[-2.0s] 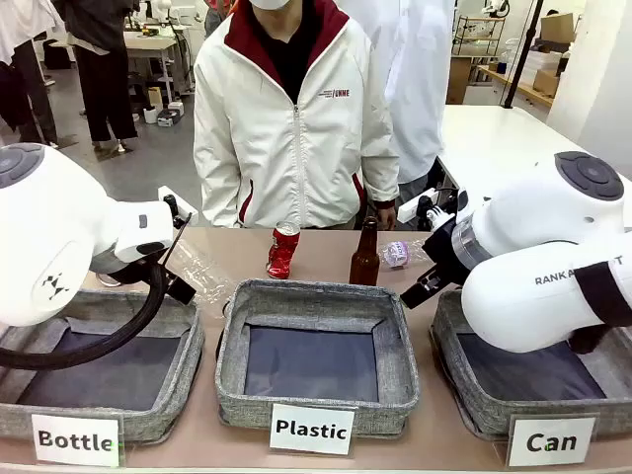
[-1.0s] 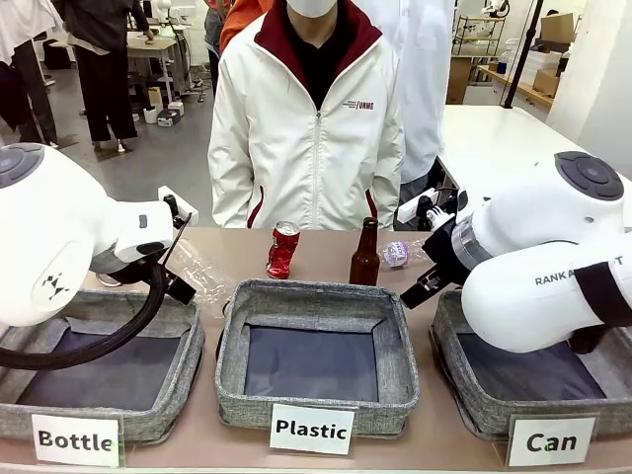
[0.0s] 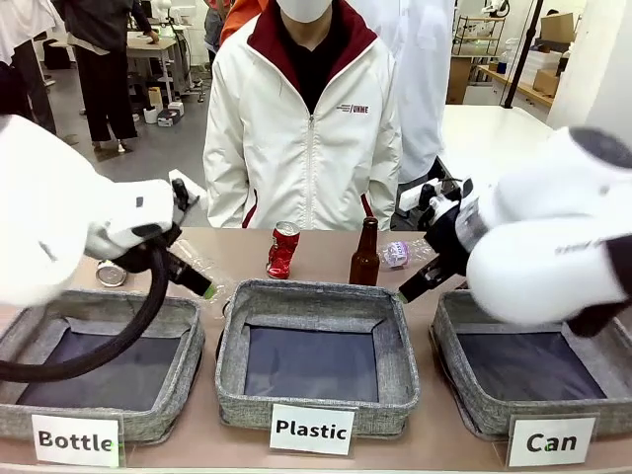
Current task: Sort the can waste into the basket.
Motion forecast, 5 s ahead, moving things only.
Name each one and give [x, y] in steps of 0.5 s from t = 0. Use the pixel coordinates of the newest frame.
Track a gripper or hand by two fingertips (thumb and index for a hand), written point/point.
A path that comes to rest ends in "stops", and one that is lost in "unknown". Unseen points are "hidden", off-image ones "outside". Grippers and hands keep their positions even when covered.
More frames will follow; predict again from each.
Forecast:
brown glass bottle: [487, 274] [487, 274] [487, 274] [487, 274] [487, 274] [487, 274] [479, 255] [469, 233] [428, 244] [379, 264] [329, 284]
hand on the right: outside outside outside outside outside [437, 215]/[447, 225] [447, 220]/[463, 232] [458, 226]/[483, 240] [440, 219]/[462, 234] [415, 209]/[430, 224] [389, 199]/[399, 214]
robot's left gripper: [208, 295]/[176, 272] [92, 237]/[81, 244] outside outside outside outside [95, 196]/[49, 196] [107, 209]/[63, 203] [130, 237]/[94, 225] [134, 246]/[98, 240] [138, 228]/[103, 228]
robot's right gripper: [436, 275]/[402, 296] [525, 224]/[506, 201] outside outside outside stops

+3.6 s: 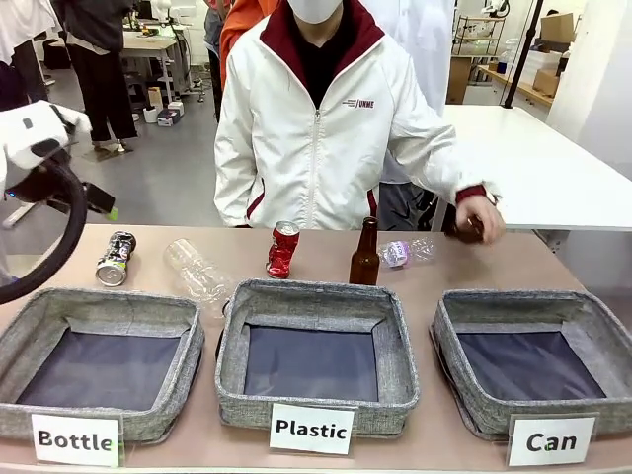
brown glass bottle: [467, 228] [418, 248] [369, 268] [319, 288] [270, 308] [221, 328] [172, 348] [152, 356] stops
hand on the left: outside outside outside outside outside outside [276, 155]/[275, 165] [283, 173]/[280, 183] outside outside outside
hand on the right: [460, 227]/[487, 242] [435, 217]/[455, 232] [410, 207]/[424, 222] [384, 198]/[392, 212] [359, 188]/[361, 202] [334, 178]/[329, 193] [308, 168]/[298, 183] [295, 177]/[285, 190] [286, 184]/[279, 195] [286, 183]/[279, 194] [293, 185]/[285, 195]
robot's left gripper: [114, 218]/[72, 209] [133, 237]/[98, 227] [132, 252]/[95, 247] [137, 224]/[102, 225] [137, 224]/[102, 225] [135, 199]/[102, 202] [37, 221]/[7, 236] [2, 199]/outside [65, 202]/[36, 217] [159, 228]/[121, 223] [149, 233]/[110, 226]

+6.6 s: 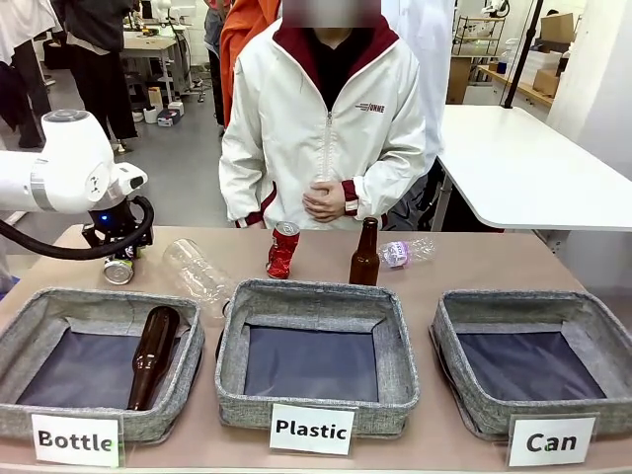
crushed black soda can: [120, 258] [109, 226] [105, 222] [103, 274] [91, 264] [78, 253] [41, 243] [37, 245] [141, 240] [294, 236] [419, 269]
large clear plastic bottle: [200, 277] [200, 277] [201, 277] [212, 277] [259, 283] [306, 289] [321, 333] [315, 356] stops
hand on the left: [265, 235]/[256, 247] [269, 199]/[260, 204] [229, 241]/[207, 248] [228, 265]/[197, 279] [264, 263]/[241, 279] [301, 261]/[286, 280] [317, 307]/[310, 332] [290, 244]/[284, 266] outside outside outside
hand on the right: [311, 186]/[303, 196] [309, 186]/[301, 195] [308, 185]/[301, 195] [307, 187]/[300, 196] [308, 188]/[301, 198] [308, 190]/[301, 200] [310, 192]/[303, 201] [309, 191]/[302, 201] [304, 188]/[296, 199] [299, 188]/[291, 199] [296, 194]/[288, 204]
robot's left gripper: [134, 257]/[126, 257] [130, 223]/[112, 222] [159, 201]/[150, 197] [163, 276]/[154, 259] [166, 278]/[157, 261] [159, 253]/[155, 237] [82, 239]/[83, 221] [75, 239]/[76, 222] [144, 249]/[144, 232] [378, 218]/[373, 199] [575, 279]/[573, 257]

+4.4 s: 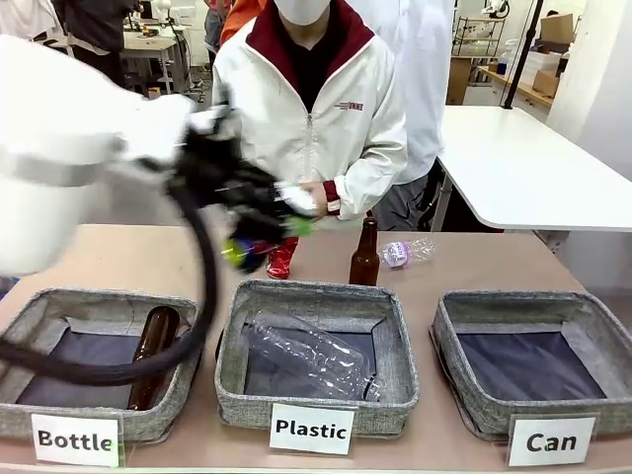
crushed black soda can: [269, 229] [394, 262] [520, 296] [573, 331] [579, 368] [582, 374] [579, 371] stops
small water bottle with blue cap: [403, 253] hidden hidden hidden [403, 253] [403, 253] [406, 247] [413, 221] [388, 234] [350, 304] [349, 335]
hand on the right: [300, 187]/[291, 198] [296, 193]/[288, 203] [293, 199]/[286, 208] [299, 198]/[293, 206] [313, 193]/[308, 199] [385, 225]/[394, 238] [401, 235]/[416, 251] [402, 216]/[423, 234] [381, 227]/[398, 252] [362, 263]/[375, 292] [377, 246]/[388, 260]
robot's left gripper: [329, 228]/[325, 209] [545, 252]/[542, 231] [620, 329]/[617, 299] [604, 331]/[602, 295] [581, 312]/[578, 276] [465, 263]/[468, 236] [307, 222]/[320, 205] [110, 230]/[127, 234] [10, 223]/[17, 255] [25, 223]/[34, 249] [24, 224]/[32, 250]
robot's right gripper: outside outside outside outside outside outside outside [537, 288]/[540, 246] [525, 228]/[544, 175] [558, 231]/[575, 178] [578, 234]/[592, 182]

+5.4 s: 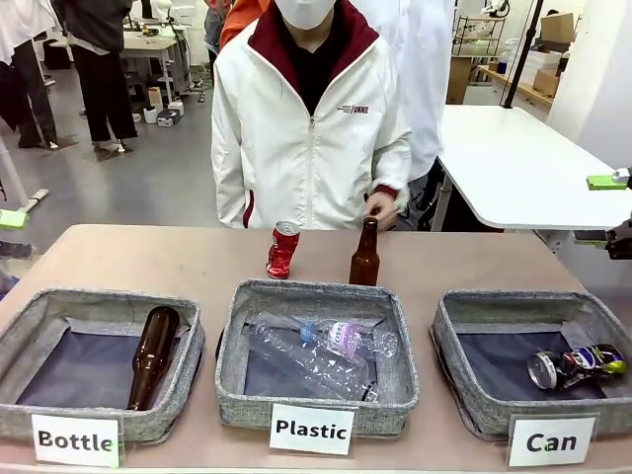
brown glass bottle: [365, 259] [365, 259] [365, 259] [365, 259] [365, 259] [365, 259] [357, 239] [318, 148] [268, 171] [188, 244] [114, 336]
hand on the left: outside outside outside outside outside [253, 233]/[245, 246] [263, 218]/[255, 232] [302, 160]/[295, 188] [264, 168]/[274, 195] [213, 236]/[184, 255] [142, 316]/[95, 327]
hand on the right: [364, 213]/[371, 221] outside outside [361, 229]/[369, 238] [355, 244]/[372, 254] [348, 263]/[374, 274] [338, 254]/[360, 262] [312, 161]/[303, 167] [291, 153]/[286, 168] [298, 146]/[283, 161] [300, 145]/[285, 159]
robot's left gripper: [24, 224]/[33, 250] [24, 224]/[33, 250] [49, 202]/[60, 217] [182, 208]/[178, 191] [185, 209]/[180, 191] [237, 230]/[236, 208] [207, 200]/[214, 181] [84, 169]/[102, 150] [190, 199]/[196, 182] [50, 152]/[64, 144] outside

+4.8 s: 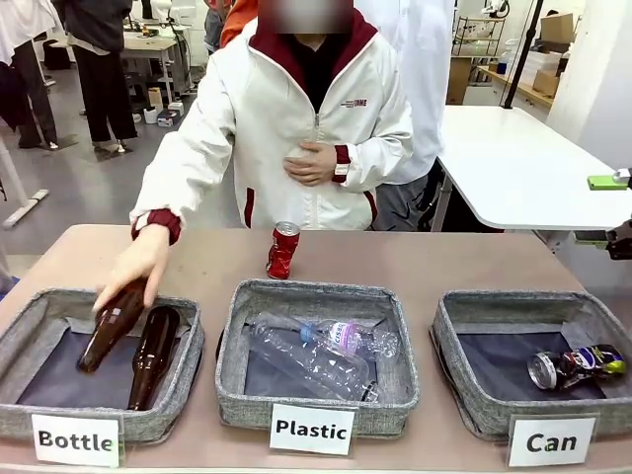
brown glass bottle: [152, 356] [155, 356] [156, 356] [156, 356] [156, 356] [154, 356] [145, 356] [135, 356] [128, 355] stops
brown glass bottle: [114, 323] [116, 355] [117, 355] [117, 355] [117, 355] [116, 355] [108, 354] [99, 353] [90, 351] stops
hand on the left: [148, 305]/[95, 311] [133, 333]/[96, 352] [226, 193]/[217, 205] outside outside outside outside outside outside outside outside
hand on the right: [300, 145]/[284, 159] [300, 145]/[286, 160] [296, 155]/[284, 167] [284, 157]/[275, 167] [281, 156]/[272, 166] [282, 157]/[274, 166] [293, 158]/[283, 167] [300, 159]/[291, 167] stops
robot's left gripper: outside outside outside [69, 161]/[65, 155] [214, 217]/[207, 201] [256, 259]/[253, 237] [263, 258]/[260, 235] [276, 258]/[273, 237] [290, 265]/[287, 244] [297, 262]/[294, 247] [303, 258]/[302, 251]

